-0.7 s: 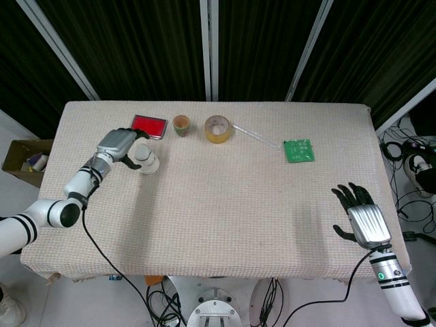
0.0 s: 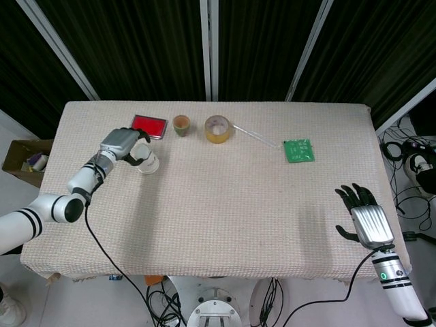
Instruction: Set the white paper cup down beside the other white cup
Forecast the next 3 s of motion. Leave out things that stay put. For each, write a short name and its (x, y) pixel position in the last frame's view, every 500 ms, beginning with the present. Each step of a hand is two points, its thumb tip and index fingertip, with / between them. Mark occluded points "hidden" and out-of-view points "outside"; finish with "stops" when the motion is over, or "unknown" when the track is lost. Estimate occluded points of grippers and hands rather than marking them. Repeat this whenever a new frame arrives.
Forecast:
white paper cup: (146, 158) (145, 157) (146, 155) (163, 169) (172, 164) (168, 162) (168, 162)
left robot hand: (143, 160)/(149, 142) (142, 159)/(148, 143) (142, 161)/(150, 145) (159, 176)/(170, 160) (169, 168)/(178, 153) (166, 166)/(174, 148) (166, 166)/(174, 144)

